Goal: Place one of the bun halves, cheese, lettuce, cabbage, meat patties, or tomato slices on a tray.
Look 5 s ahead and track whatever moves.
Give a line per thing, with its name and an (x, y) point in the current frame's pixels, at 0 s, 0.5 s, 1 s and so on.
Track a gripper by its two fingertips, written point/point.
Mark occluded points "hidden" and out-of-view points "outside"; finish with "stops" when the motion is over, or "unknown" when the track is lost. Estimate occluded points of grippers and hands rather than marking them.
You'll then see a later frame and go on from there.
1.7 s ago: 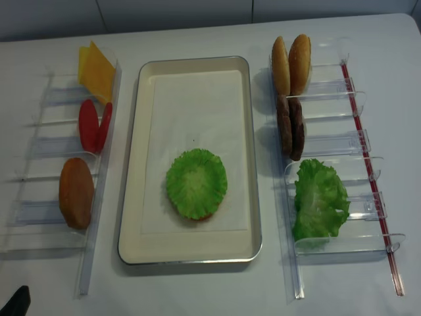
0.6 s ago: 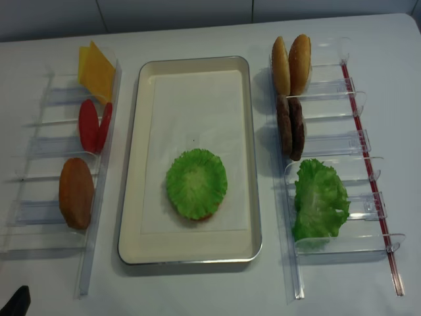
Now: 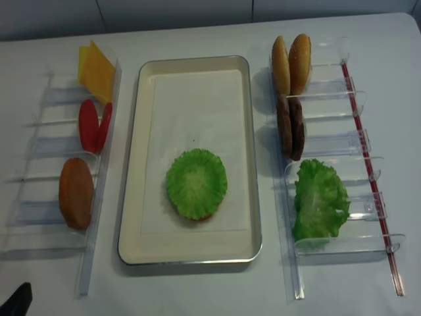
black robot gripper: (28, 284)/(0, 271) (54, 217)/(25, 217) (88, 163)/(57, 168) (133, 126)/(96, 127) (134, 121)/(100, 119) (126, 124)/(97, 121) (122, 127)/(97, 124) (114, 127)/(98, 124) (107, 125)/(98, 123) (105, 122)/(98, 121) (105, 106)/(97, 105)

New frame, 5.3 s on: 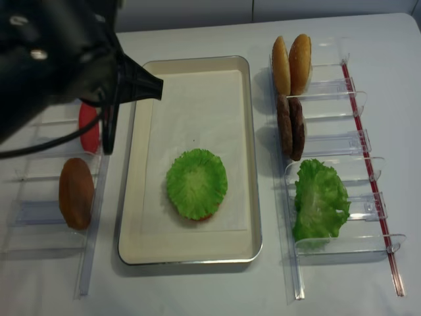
red tomato slice: hidden hidden (174, 149) (180, 127) (189, 142) (193, 165) (196, 171) stops
black robot gripper: (104, 90)/(95, 89) (145, 122)/(136, 124) (180, 146)/(171, 149) (177, 120)/(172, 125) (182, 136)/(178, 142) (186, 157)/(182, 163) (189, 163)/(185, 169) stops

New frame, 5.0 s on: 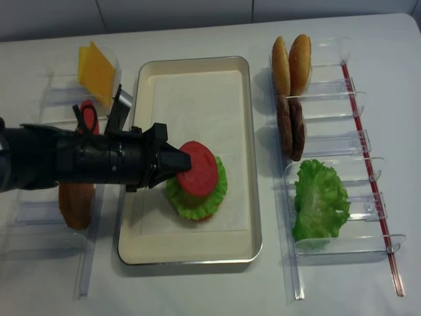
red tomato slice: (196, 169) (195, 176) (191, 180) (192, 181) (194, 181) stops
black robot gripper: (191, 162)/(186, 168) (194, 163)/(183, 174) (197, 164)/(179, 181) (198, 171)/(179, 186) (199, 172)/(181, 187) (200, 172)/(182, 188) (192, 158)/(170, 165) (162, 123)/(140, 126) (101, 93)/(78, 107) (47, 100)/(21, 127) (16, 182)/(2, 234)

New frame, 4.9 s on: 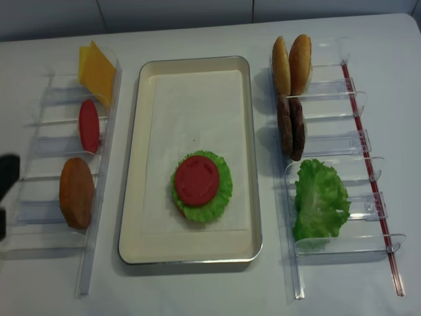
black robot gripper: (18, 165)/(3, 227) (5, 267)/(0, 270) (19, 281)/(1, 276) (33, 294)/(1, 281) (38, 299)/(1, 283) (33, 292)/(0, 278) stops

